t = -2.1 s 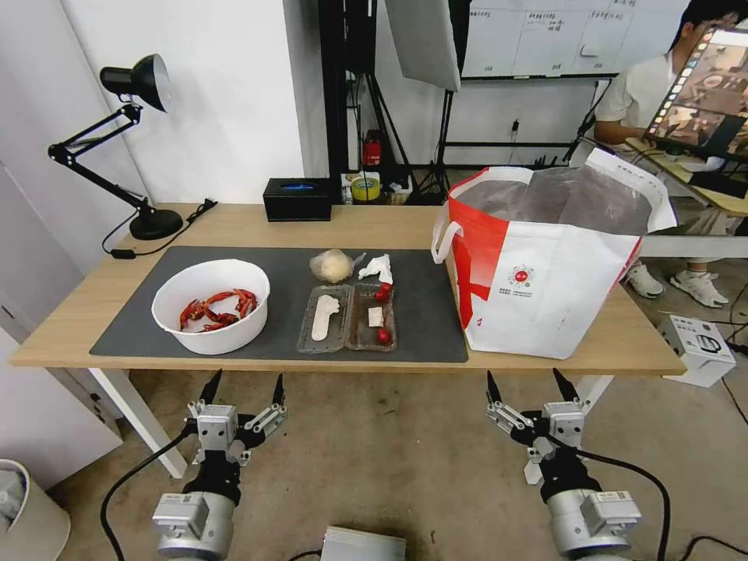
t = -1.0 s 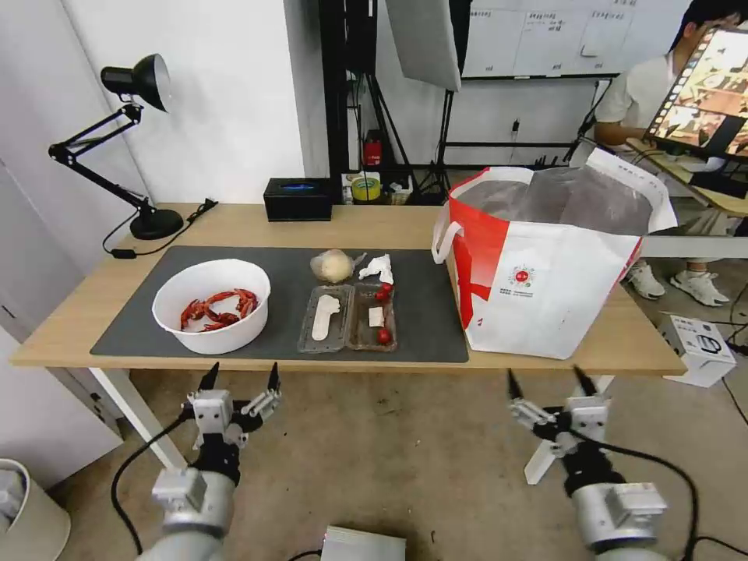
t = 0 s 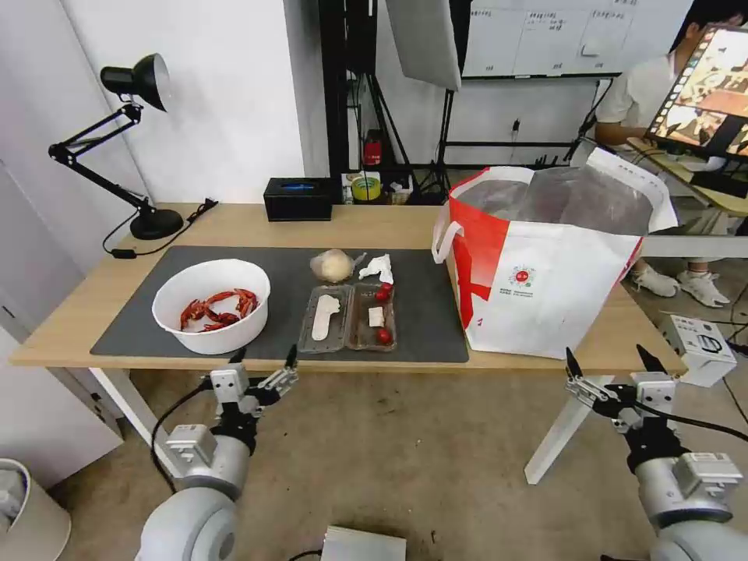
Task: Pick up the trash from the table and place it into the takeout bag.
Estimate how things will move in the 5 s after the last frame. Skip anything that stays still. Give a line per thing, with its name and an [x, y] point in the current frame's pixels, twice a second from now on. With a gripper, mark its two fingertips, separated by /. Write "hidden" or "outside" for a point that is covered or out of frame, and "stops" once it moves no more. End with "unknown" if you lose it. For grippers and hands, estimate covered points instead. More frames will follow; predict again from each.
clear plastic clamshell food box: [347, 318] [347, 318] [347, 318] [347, 318] [347, 317] [348, 314] [359, 310] [370, 313] stops
robot's left gripper: [243, 351]/[295, 346] [312, 359]/[351, 341] [341, 361]/[367, 327] [342, 357]/[365, 322] [332, 353]/[355, 320] [319, 342]/[341, 308] [329, 315]/[353, 283] [353, 315]/[385, 296] [344, 312]/[362, 310] [361, 315]/[361, 315] [359, 315]/[359, 315]
robot's right gripper: [640, 350]/[569, 352] [637, 354]/[567, 356] [640, 359]/[570, 361] [640, 364]/[570, 365] [640, 365]/[570, 365] [638, 367]/[569, 367] [637, 369]/[569, 368] [629, 370]/[562, 368] [595, 365]/[535, 365] [564, 341]/[512, 341] [511, 337]/[471, 331]

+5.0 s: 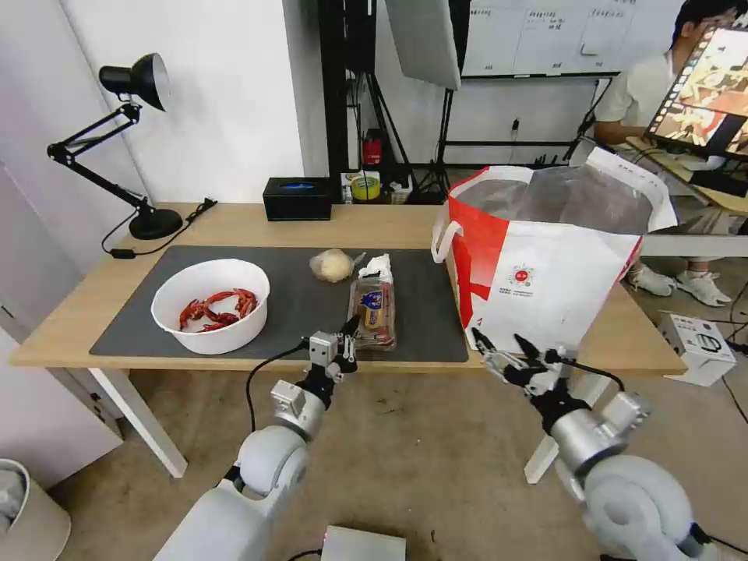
clear plastic clamshell food box: [372, 314] [372, 314] [372, 314] [372, 313] [370, 314] [369, 314] [366, 315] [367, 316] [400, 303] [439, 278] [491, 220]
robot's left gripper: [359, 315]/[359, 315] [364, 323]/[365, 323] [366, 325]/[367, 325] [371, 333]/[372, 333] [370, 332]/[370, 333] [369, 332]/[369, 332] [367, 333]/[367, 333] [342, 318]/[359, 322] [263, 321]/[309, 324] [233, 334]/[287, 337] [209, 347]/[266, 350]
robot's right gripper: [511, 337]/[471, 331] [465, 324]/[434, 309] [429, 312]/[401, 293] [415, 315]/[386, 296] [404, 323]/[375, 305] [386, 325]/[366, 314] [375, 322]/[373, 321] [376, 320]/[376, 320] [396, 305]/[396, 305] [447, 281]/[447, 281] [499, 226]/[499, 226]

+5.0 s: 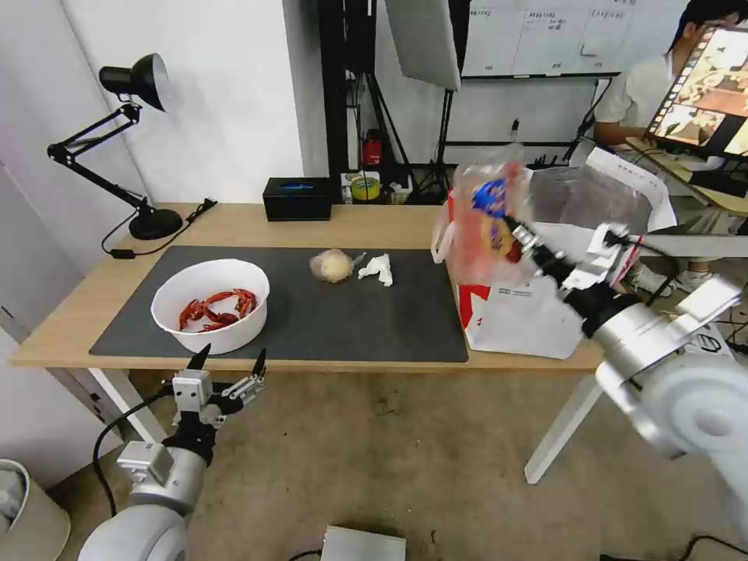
clear plastic clamshell food box: [491, 220] [581, 132] [569, 148] [555, 168] [539, 195] hidden hidden hidden hidden hidden hidden
robot's left gripper: [209, 347]/[266, 350] [196, 352]/[255, 354] [185, 355]/[246, 355] [182, 360]/[244, 360] [180, 363]/[243, 361] [175, 362]/[238, 360] [173, 359]/[236, 357] [174, 359]/[236, 356] [179, 360]/[240, 358] [191, 364]/[250, 364] [212, 370]/[269, 372]
robot's right gripper: [499, 226]/[499, 226] [593, 140]/[592, 139] [615, 111]/[615, 111] [566, 160]/[566, 159] [555, 190]/[555, 189] [565, 200]/[556, 179] [555, 168]/[526, 137] [562, 194]/[510, 195] [591, 237]/[531, 241] [577, 321]/[519, 319] [557, 346]/[500, 346]

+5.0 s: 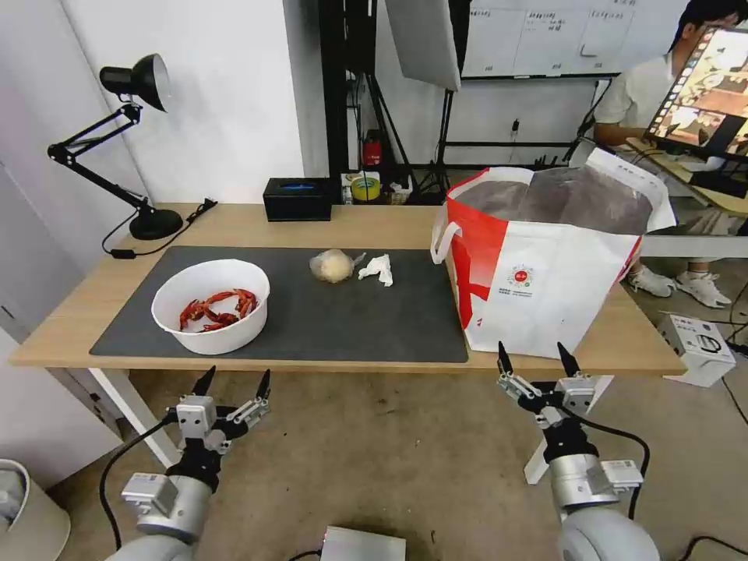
robot's left gripper: [212, 370]/[269, 372] [213, 371]/[269, 373] [207, 369]/[264, 371] [203, 372]/[260, 373] [198, 375]/[256, 376] [195, 371]/[254, 371] [195, 367]/[254, 365] [196, 363]/[255, 362] [197, 368]/[255, 367] [201, 372]/[258, 370] [203, 370]/[259, 368]
robot's right gripper: [557, 346]/[500, 346] [552, 351]/[496, 351] [540, 347]/[485, 348] [503, 315]/[453, 324] [455, 293]/[409, 307] [417, 259]/[375, 270] [400, 229]/[359, 234] [401, 232]/[362, 229] [398, 257]/[360, 255] [396, 264]/[359, 263] [387, 270]/[368, 269]

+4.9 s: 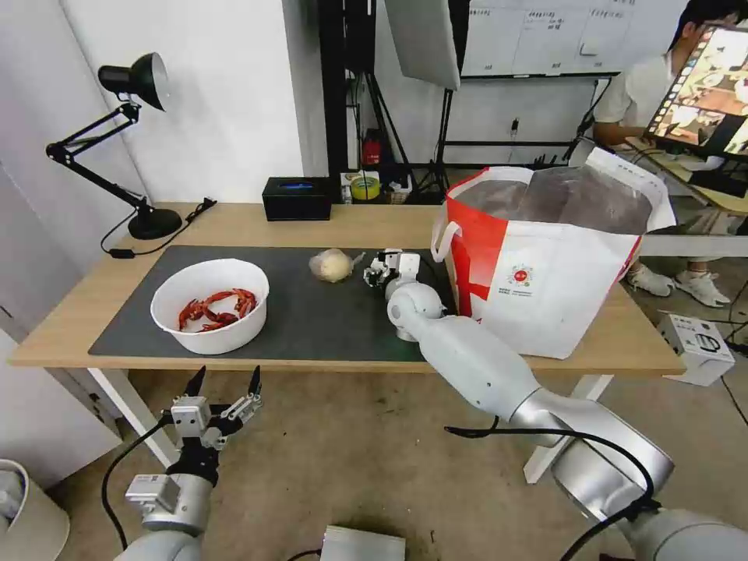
crumpled white tissue: [378, 268] [380, 268] [384, 269] [387, 268] [415, 275] [465, 281] [496, 250] [529, 205] [559, 181] [588, 156] [593, 161]
robot's left gripper: [202, 370]/[259, 368] [204, 372]/[260, 369] [205, 373]/[261, 371] [202, 374]/[258, 372] [201, 377]/[258, 375] [203, 380]/[259, 380] [209, 380]/[264, 381] [218, 375]/[271, 377] [218, 376]/[272, 377] [226, 374]/[279, 375] [225, 373]/[279, 374]
robot's right gripper: [389, 270]/[367, 269] [378, 272]/[375, 272] [380, 270]/[380, 270] [366, 257]/[366, 257] [404, 286]/[404, 286] [461, 287]/[461, 287] [481, 249]/[481, 249] [521, 194]/[521, 194] [582, 141]/[581, 141] [592, 139]/[592, 139] [585, 174]/[585, 174]

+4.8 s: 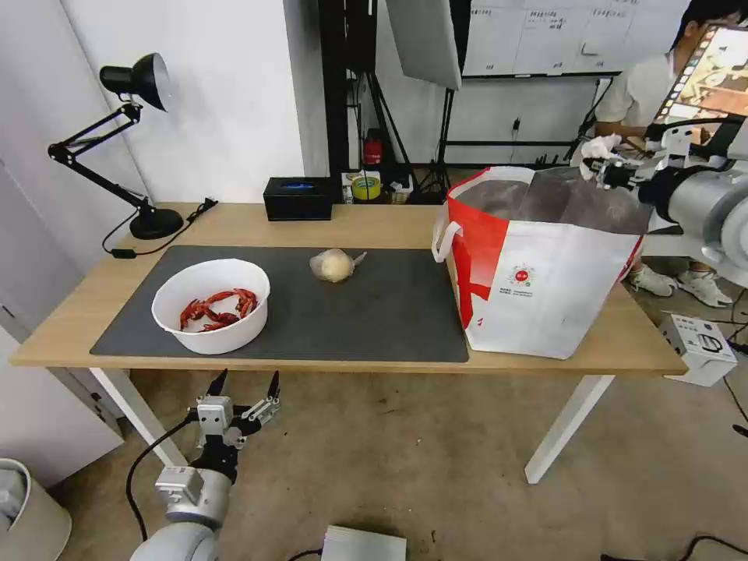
crumpled white tissue: [597, 152] [586, 175] [579, 188] hidden hidden hidden hidden hidden hidden hidden hidden
robot's right gripper: [587, 161]/[587, 161] [582, 179]/[581, 179] [581, 193]/[568, 191] [599, 196]/[558, 188] [605, 191]/[554, 180] [600, 144]/[551, 133] [575, 140]/[522, 142] [547, 172]/[493, 182] [558, 194]/[502, 205] [585, 244]/[527, 250] [576, 306]/[520, 307]

